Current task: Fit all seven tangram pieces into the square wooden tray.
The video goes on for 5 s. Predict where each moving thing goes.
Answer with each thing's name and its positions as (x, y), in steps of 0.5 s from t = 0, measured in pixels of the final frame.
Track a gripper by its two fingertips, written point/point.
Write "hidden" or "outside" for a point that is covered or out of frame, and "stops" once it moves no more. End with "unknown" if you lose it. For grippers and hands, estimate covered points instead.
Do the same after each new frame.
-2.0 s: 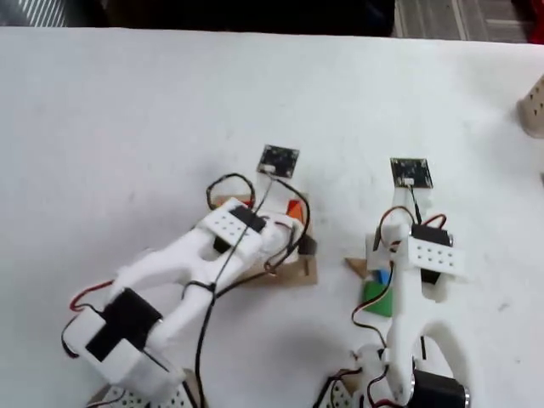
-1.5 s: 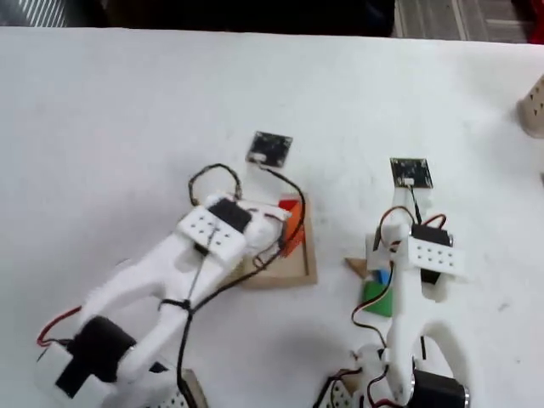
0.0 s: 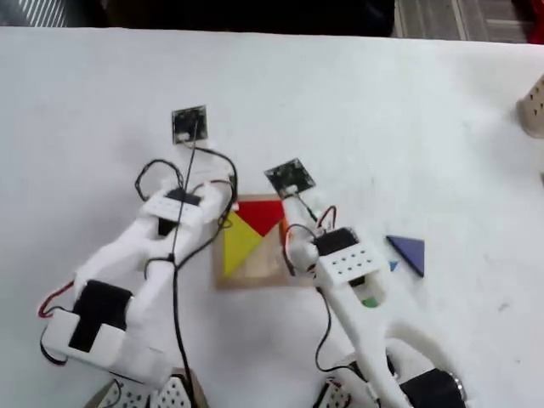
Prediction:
square wooden tray: (265, 241) (265, 241) (265, 241) (265, 241) (265, 241) (265, 241) (265, 241) (267, 245) (271, 252) (277, 258) (279, 261)
large red triangle: (263, 213) (263, 213) (263, 213) (263, 213) (263, 213) (263, 213) (263, 213) (265, 217) (268, 223) (272, 230) (273, 233)
large yellow triangle: (237, 241) (237, 241) (237, 241) (237, 241) (237, 241) (237, 241) (237, 241) (240, 246) (243, 253) (249, 260) (251, 263)
orange parallelogram: (292, 228) (292, 228) (291, 228) (289, 228) hidden (292, 226) (292, 229) (295, 232) (299, 237) (303, 244) (305, 247)
right gripper: (301, 276)/(314, 269) (288, 267)/(302, 261) (304, 256)/(319, 252) (298, 268)/(312, 263) (279, 244)/(296, 243) (291, 244)/(306, 242) (296, 260)/(310, 255) (302, 271)/(316, 266) (313, 274)/(327, 270) (330, 268)/(344, 264) (363, 268)/(378, 266)

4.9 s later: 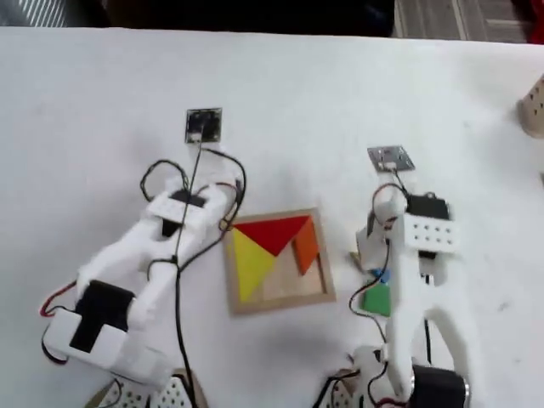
small brown triangle: (362, 261) (362, 261) hidden hidden (369, 267) (375, 271) (374, 268) (372, 265) hidden hidden hidden
right gripper: (363, 268)/(377, 265) (365, 269)/(379, 267) (354, 270)/(374, 257) (359, 272)/(371, 254) (363, 273)/(369, 252) (360, 264)/(373, 248) (365, 270)/(376, 252) (372, 284)/(377, 258) (371, 277)/(375, 251) stops

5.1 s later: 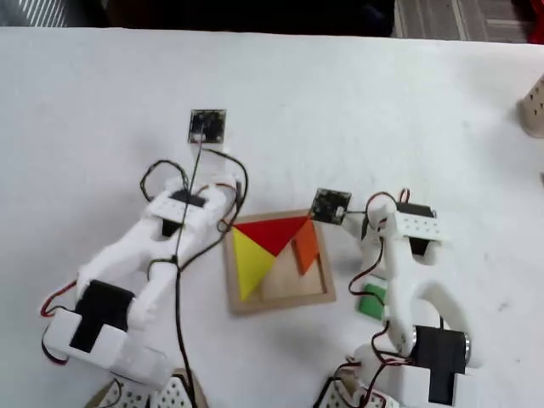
left gripper: (217, 220)/(231, 219) (217, 220)/(231, 220) (217, 220)/(231, 220) (217, 220)/(231, 220) (217, 220)/(231, 220) (217, 220)/(231, 220) (217, 220)/(231, 220) (216, 220)/(231, 220) (207, 216)/(222, 214) (199, 212)/(213, 208) (198, 212)/(212, 207)
right gripper: (371, 276)/(372, 247) (368, 273)/(375, 248) (370, 274)/(374, 248) (372, 278)/(374, 252) (367, 282)/(369, 254) (370, 274)/(370, 246) (363, 272)/(365, 245) (359, 266)/(366, 245) (319, 253)/(331, 237) (293, 252)/(311, 242) (274, 254)/(296, 247)

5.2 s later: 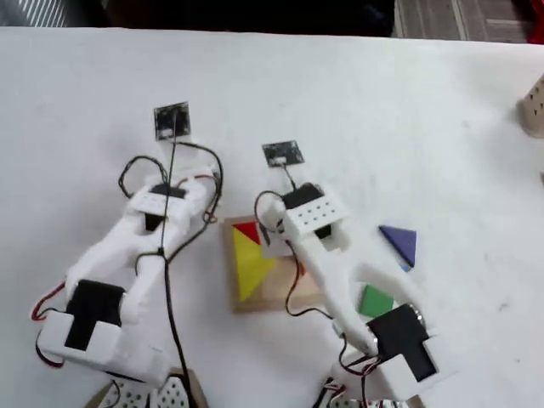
left gripper: (198, 212)/(212, 207) (217, 231)/(231, 231) (236, 250)/(249, 254) (264, 265)/(276, 273) (281, 269)/(292, 278) (286, 268)/(296, 277) (291, 266)/(301, 275) (279, 267)/(291, 275) (274, 283)/(285, 292) (284, 277)/(294, 286) (289, 274)/(300, 284)
right gripper: (267, 254)/(292, 248) (311, 255)/(335, 252) (355, 256)/(379, 256) (375, 257)/(398, 259) stops

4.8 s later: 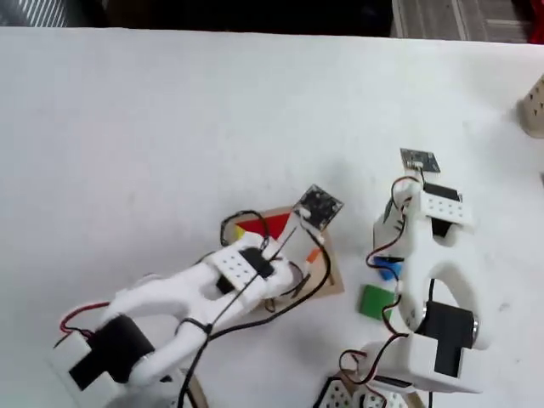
square wooden tray: (282, 258) (282, 258) (282, 258) (282, 258) (282, 258) (283, 263) (285, 267) stops
large red triangle: (275, 229) (275, 229) (275, 229) (275, 229) (275, 229) (277, 234) (281, 239) stops
orange parallelogram: (311, 239) (311, 239) (311, 239) (311, 239) (310, 240) (312, 246) (314, 252) stops
small brown triangle: hidden hidden (296, 252) (295, 253) (295, 254) (296, 259) (298, 263) stops
small blue triangle: (389, 269) (389, 269) (380, 270) hidden hidden hidden hidden hidden hidden (375, 258) hidden
left gripper: (290, 273)/(300, 283) (289, 275)/(299, 286) (238, 258)/(252, 264) (226, 240)/(240, 244) (215, 222)/(229, 223) stops
right gripper: (377, 257)/(400, 259) (377, 257)/(400, 259) (362, 261)/(385, 259) (344, 271)/(363, 267) (325, 280)/(341, 275) (332, 283)/(347, 278) (347, 280)/(363, 274) (360, 298)/(378, 285) (367, 318)/(383, 293) (370, 301)/(389, 280) (367, 288)/(393, 278)

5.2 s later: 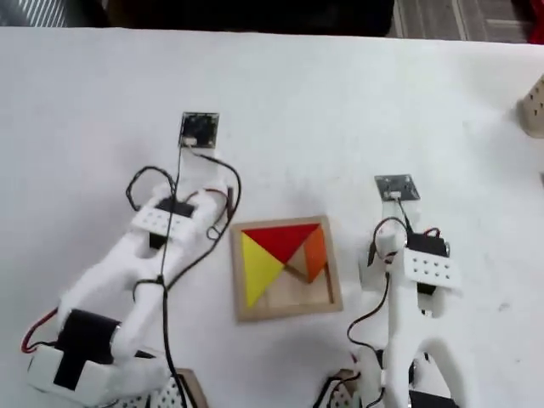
green square: hidden (382, 274) (381, 272) (381, 273) (381, 273) (381, 275) (381, 277) (374, 276) (361, 273) hidden hidden
left gripper: (215, 218)/(230, 220) (215, 218)/(230, 220) (217, 219)/(231, 221) (217, 219)/(231, 221) (218, 220)/(233, 222) (220, 221)/(235, 223) (220, 221)/(235, 223) (216, 219)/(231, 221) (207, 215)/(221, 216) (201, 211)/(215, 212) (201, 211)/(215, 212)
right gripper: (364, 286)/(394, 281) (364, 271)/(397, 277) (361, 270)/(395, 276) (363, 270)/(397, 277) (363, 270)/(397, 277) (361, 270)/(395, 276) (361, 271)/(395, 275) (356, 274)/(389, 275) (332, 285)/(362, 276) (278, 309)/(299, 287) (281, 315)/(299, 290)

